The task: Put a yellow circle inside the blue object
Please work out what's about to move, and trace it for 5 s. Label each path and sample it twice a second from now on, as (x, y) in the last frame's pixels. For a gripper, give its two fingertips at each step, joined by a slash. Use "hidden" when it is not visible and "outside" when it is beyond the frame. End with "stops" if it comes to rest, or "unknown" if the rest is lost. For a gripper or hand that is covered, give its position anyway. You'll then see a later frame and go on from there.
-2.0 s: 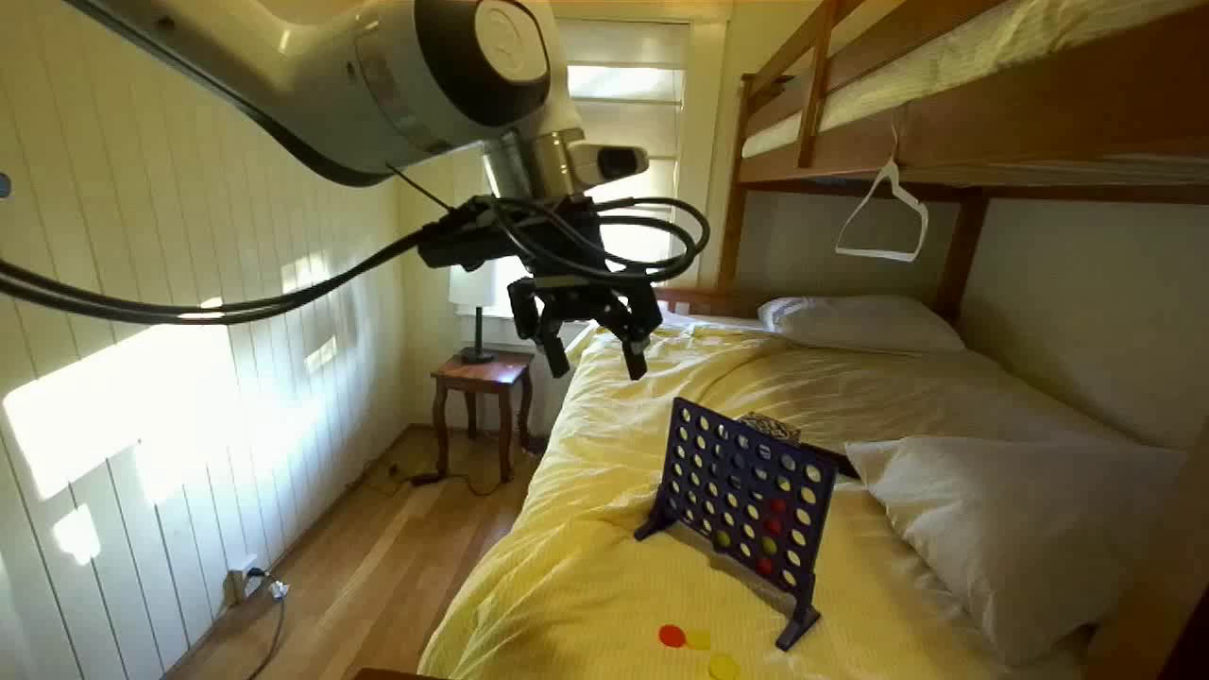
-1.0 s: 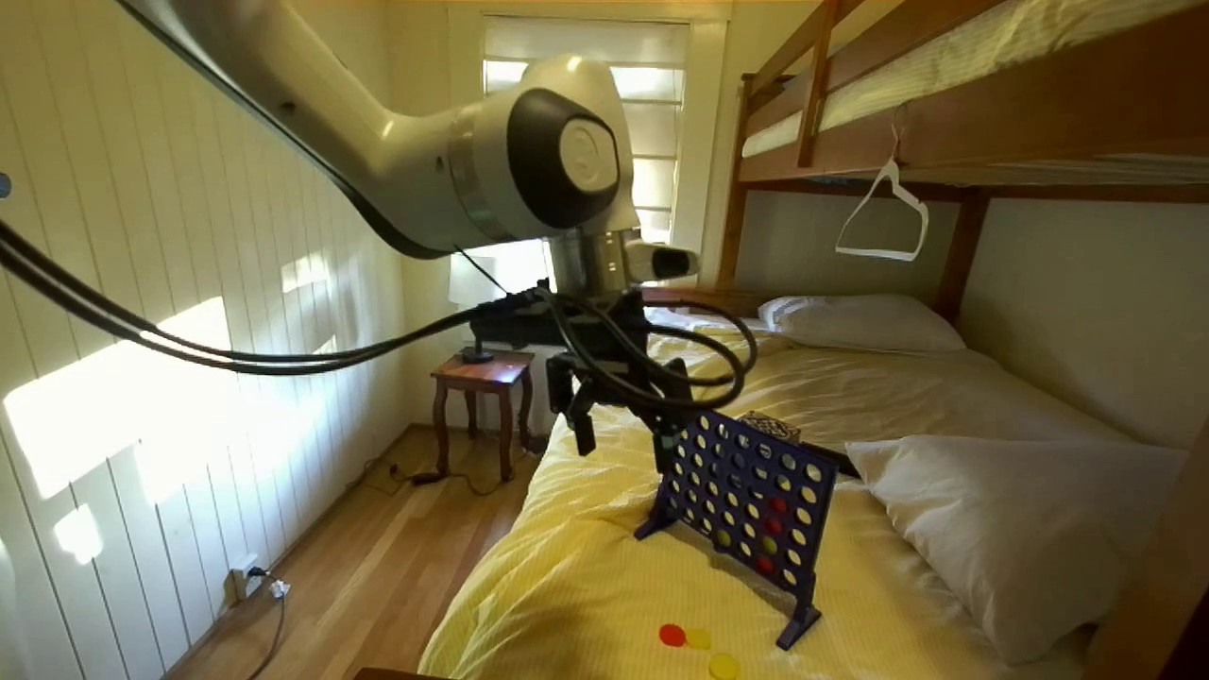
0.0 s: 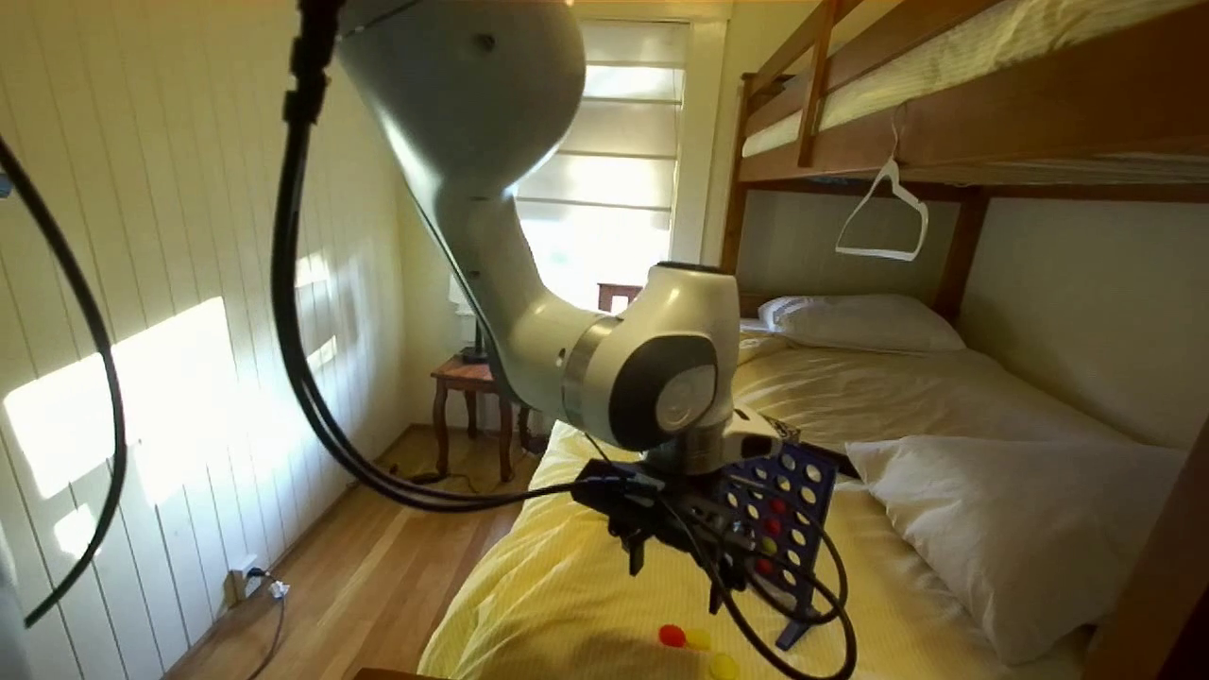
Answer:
gripper: (714, 603)/(641, 570) (728, 627)/(655, 591) (732, 640)/(659, 601) (758, 675)/(681, 638) (758, 674)/(683, 643) (760, 677)/(690, 651) (746, 673)/(704, 659) (743, 666)/(703, 653) (731, 662)/(711, 656) (731, 662)/(709, 655) (754, 666)/(695, 647)

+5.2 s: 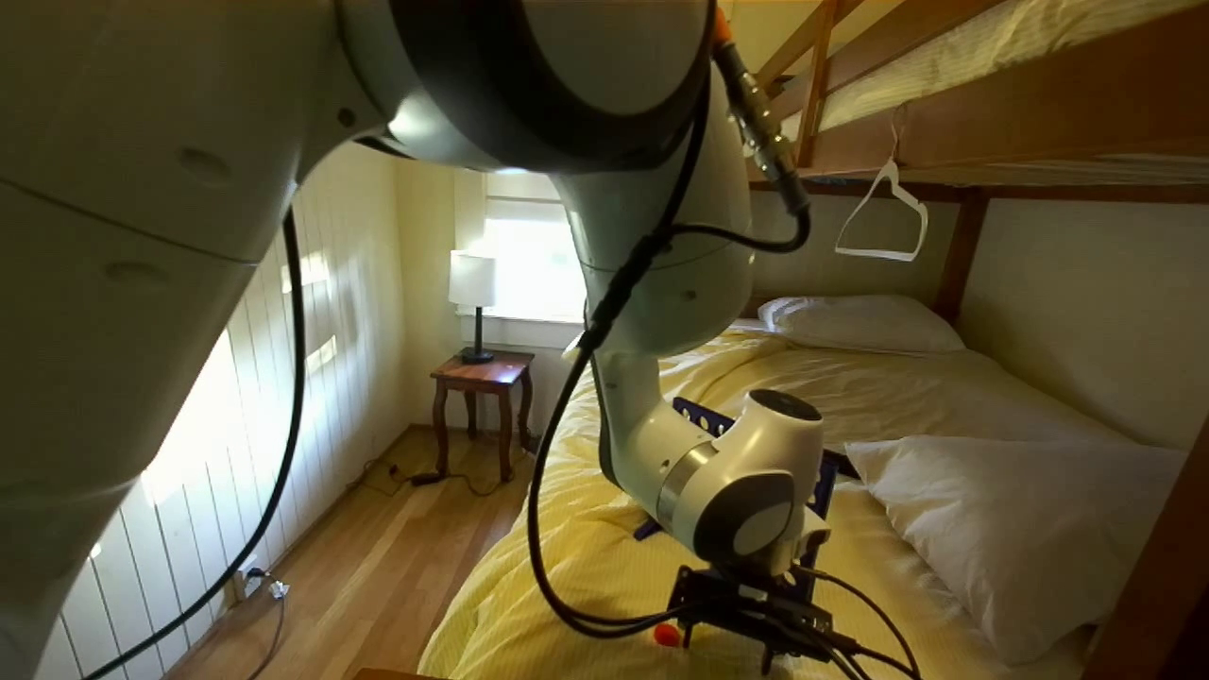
gripper: (762, 667)/(691, 644) (765, 678)/(694, 655) (748, 678)/(704, 663) (728, 672)/(719, 669) (725, 665)/(715, 661) (719, 643)/(676, 617) (722, 629)/(665, 586) (723, 639)/(667, 595) (713, 643)/(672, 610) (702, 634)/(681, 618) (710, 625)/(689, 610)

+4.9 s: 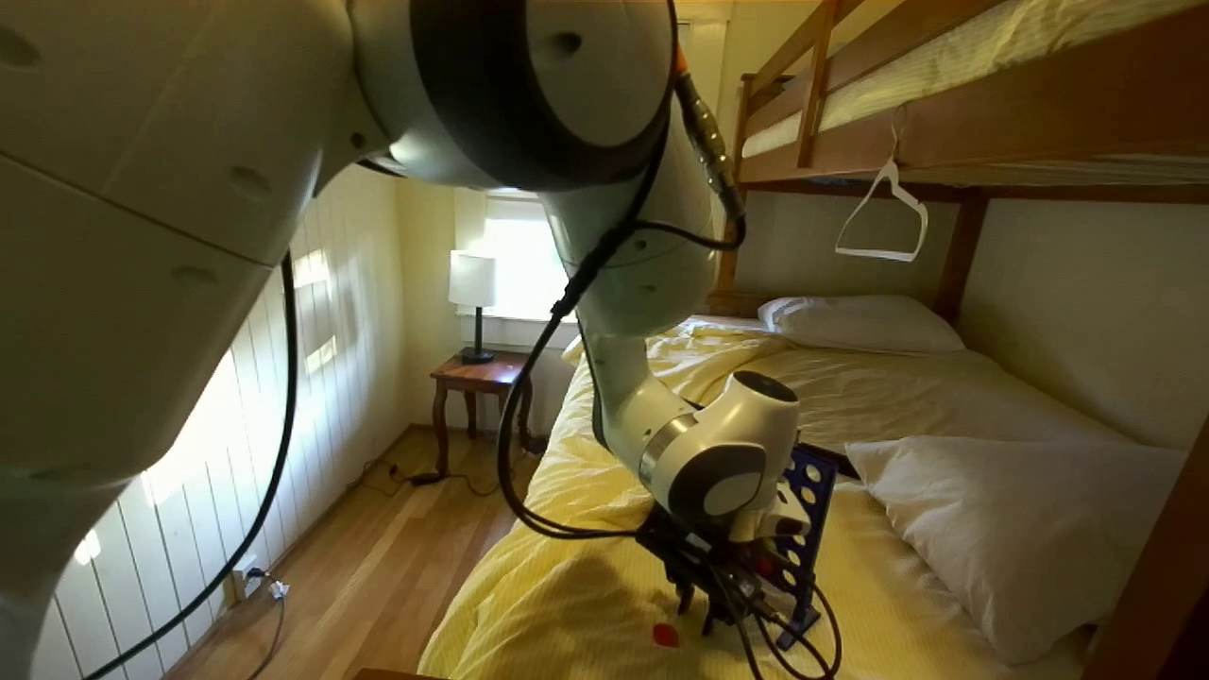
yellow disc: (693, 625) (715, 588) (723, 535) (728, 494) (736, 475) (744, 461) (746, 449) (747, 436) (748, 434) (746, 427) hidden
gripper: (707, 629)/(686, 613) (732, 591)/(708, 580) (729, 521)/(705, 513) (735, 483)/(711, 476) (755, 466)/(730, 458) (756, 455)/(732, 445) (762, 439)/(738, 430) (757, 423)/(734, 414) (761, 424)/(738, 416) (759, 414)/(737, 406) (759, 411)/(737, 402)

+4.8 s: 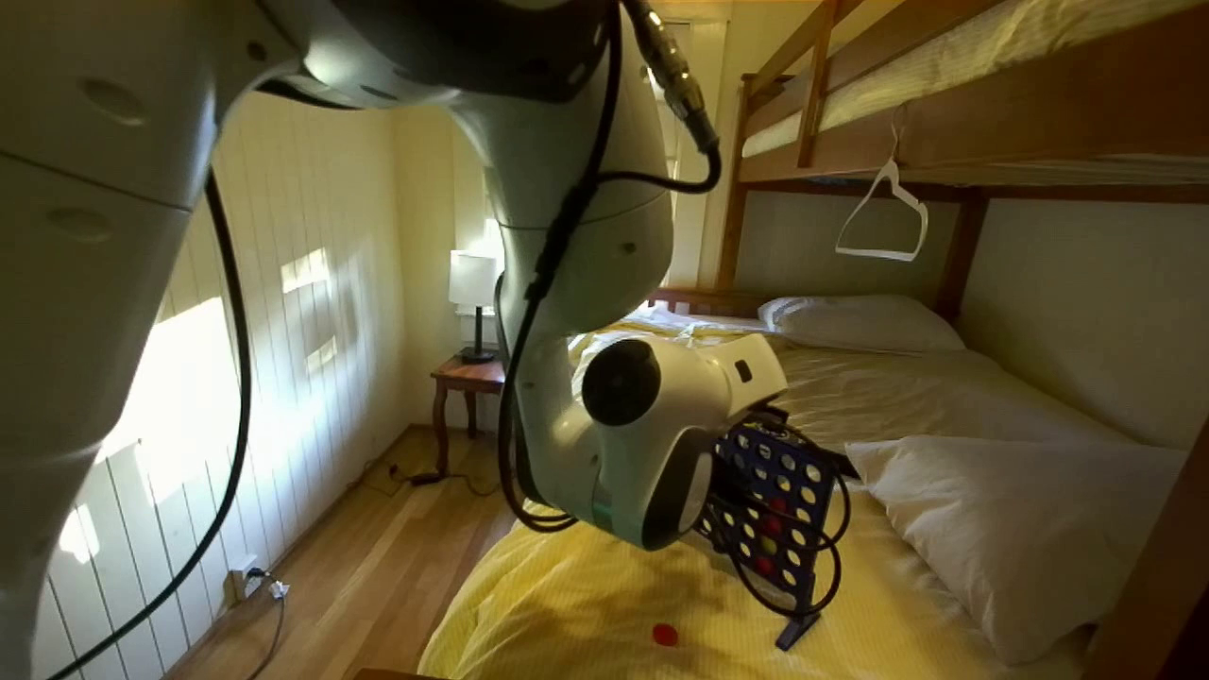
gripper: (760, 411)/(737, 403) (757, 411)/(735, 403) (759, 412)/(737, 403) (760, 414)/(738, 406) (759, 414)/(738, 406) (758, 415)/(737, 407) (757, 419)/(736, 411) (757, 420)/(736, 412) (764, 424)/(723, 410) (768, 418)/(711, 398) (767, 417)/(709, 392)

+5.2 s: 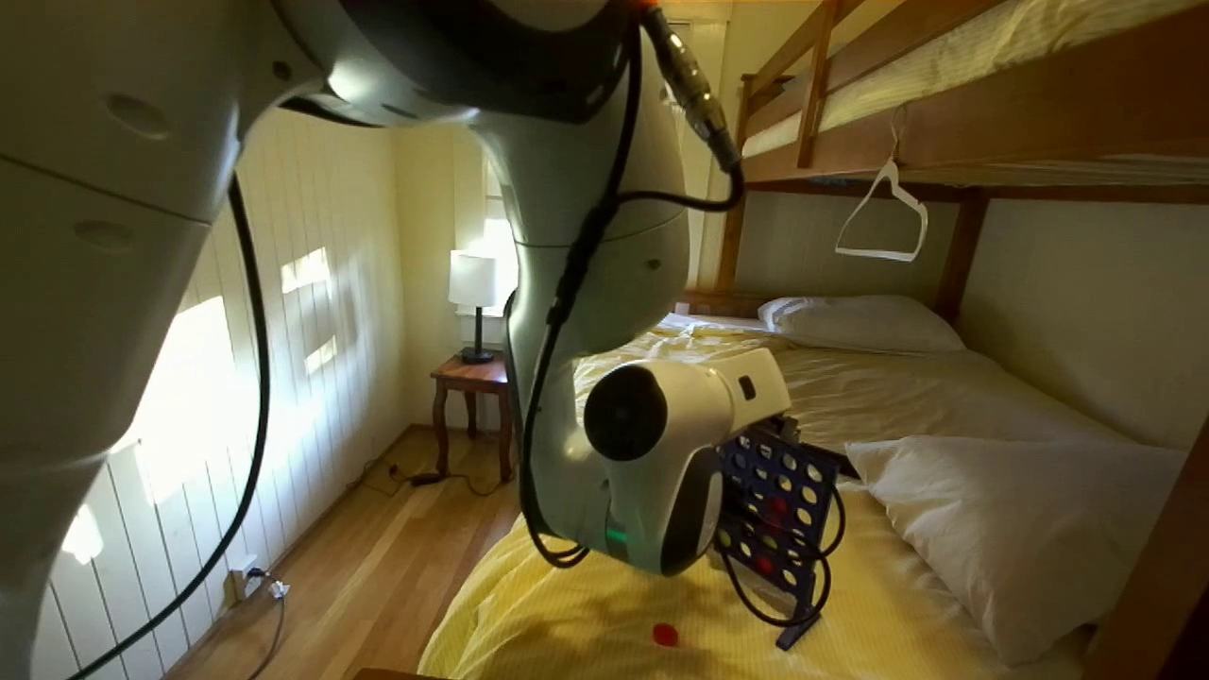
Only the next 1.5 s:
gripper: (771, 416)/(712, 389) (766, 443)/(708, 410) (774, 483)/(715, 448) (759, 504)/(698, 471)

